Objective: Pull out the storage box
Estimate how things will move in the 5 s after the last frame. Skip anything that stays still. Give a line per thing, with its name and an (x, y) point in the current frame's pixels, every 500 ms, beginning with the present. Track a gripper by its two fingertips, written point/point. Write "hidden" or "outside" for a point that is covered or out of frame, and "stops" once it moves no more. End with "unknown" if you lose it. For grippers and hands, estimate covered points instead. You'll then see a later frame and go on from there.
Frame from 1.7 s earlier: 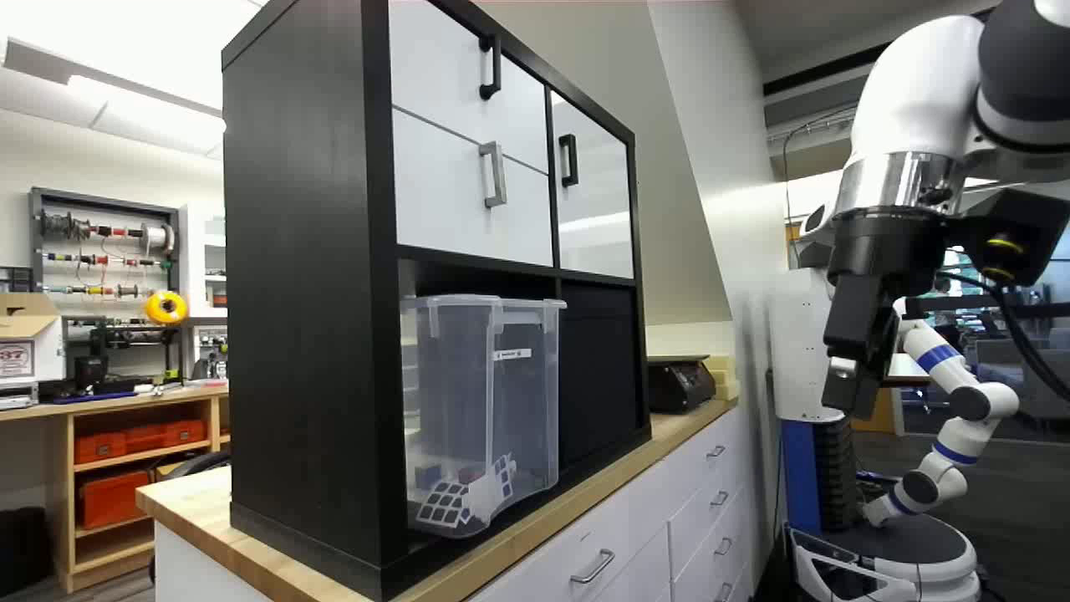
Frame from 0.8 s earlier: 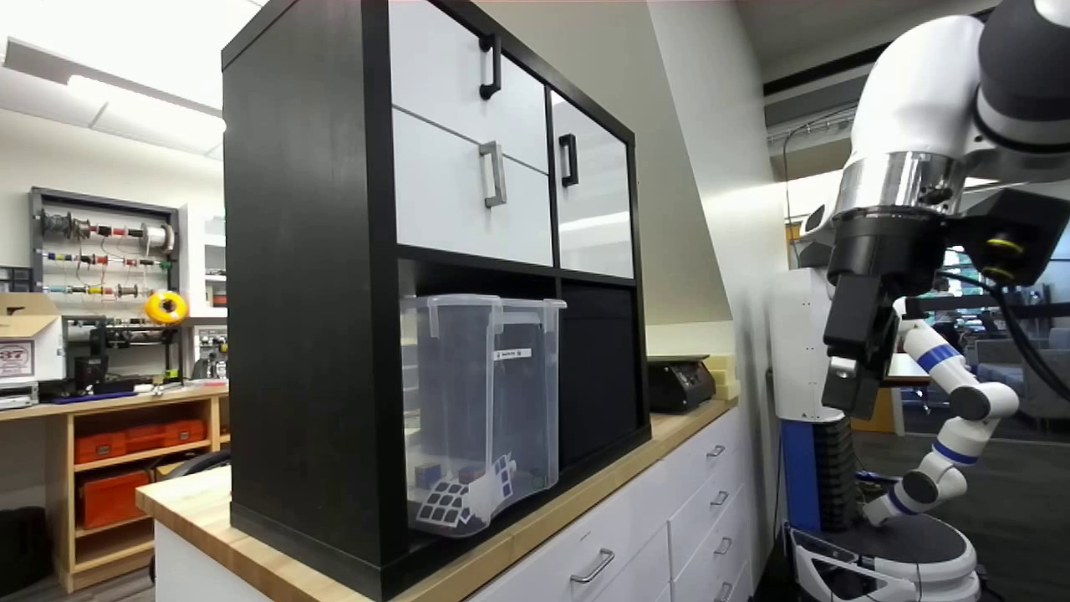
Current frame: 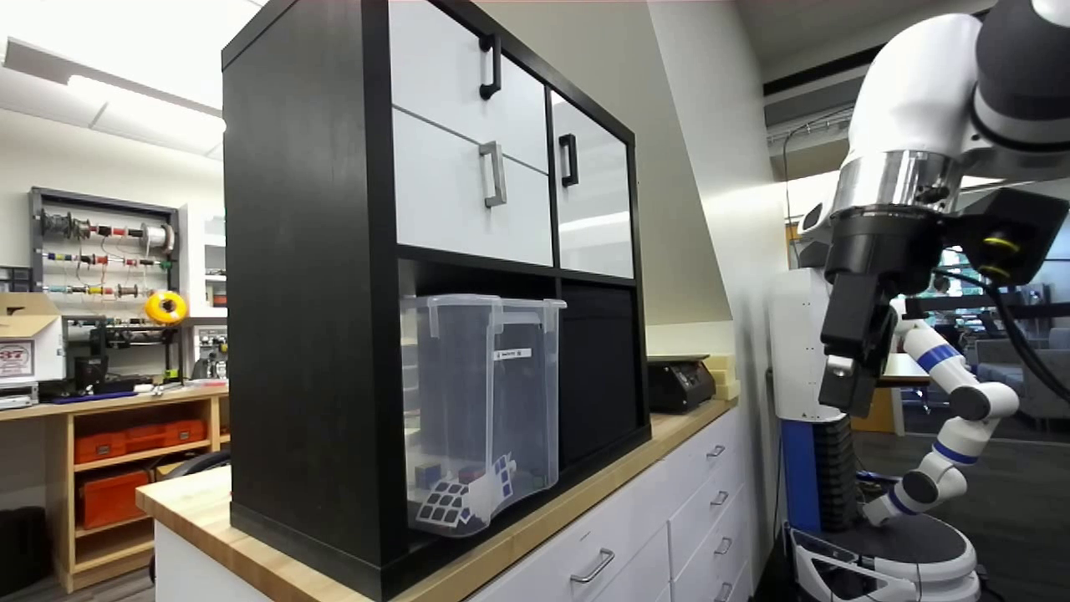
gripper: (852, 415)/(835, 408) (826, 418)/(814, 424) (760, 392)/(740, 401) (699, 392)/(674, 403) (674, 400)/(646, 412) (674, 400)/(646, 412) (657, 382)/(635, 393) (627, 345)/(612, 353) (600, 329)/(602, 343) stops

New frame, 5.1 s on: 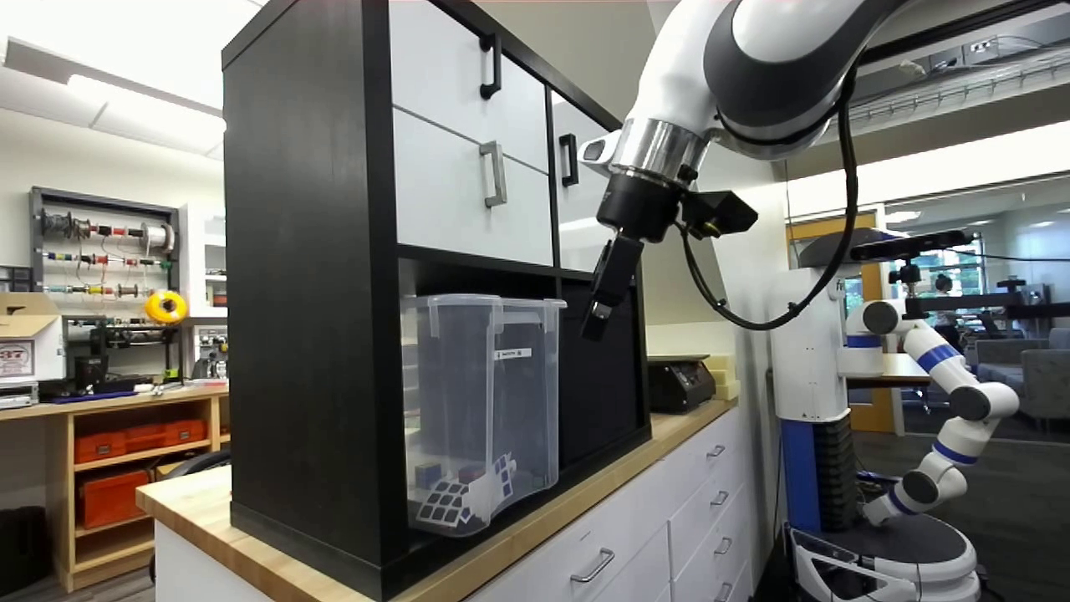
clear plastic storage box: (471, 410) (471, 410) (471, 410) (471, 410) (471, 410) (470, 409) (469, 408) (475, 409) (490, 411) (499, 412) (506, 413)
gripper: (588, 325)/(589, 339) (560, 300)/(561, 318) (537, 281)/(543, 305) (496, 266)/(508, 300) (471, 276)/(486, 315) (455, 300)/(470, 339) (446, 313)/(454, 333) (447, 327)/(451, 336) (475, 325)/(479, 333) (502, 316)/(508, 323) (506, 284)/(524, 303)

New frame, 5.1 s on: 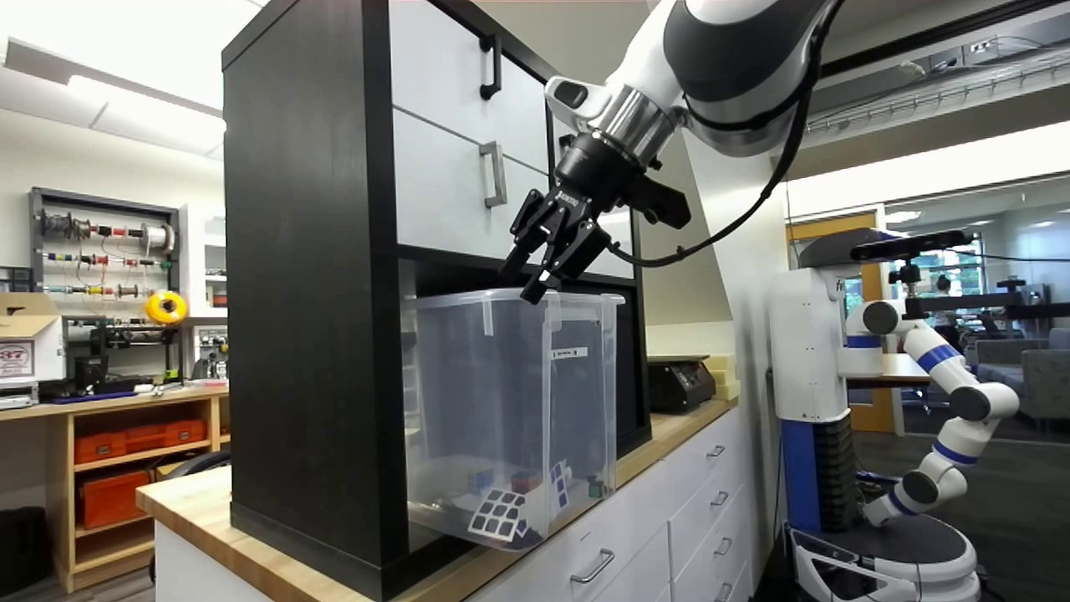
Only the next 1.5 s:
gripper: (506, 278)/(526, 300) (522, 251)/(550, 277) (570, 242)/(584, 248) (628, 260)/(627, 263)

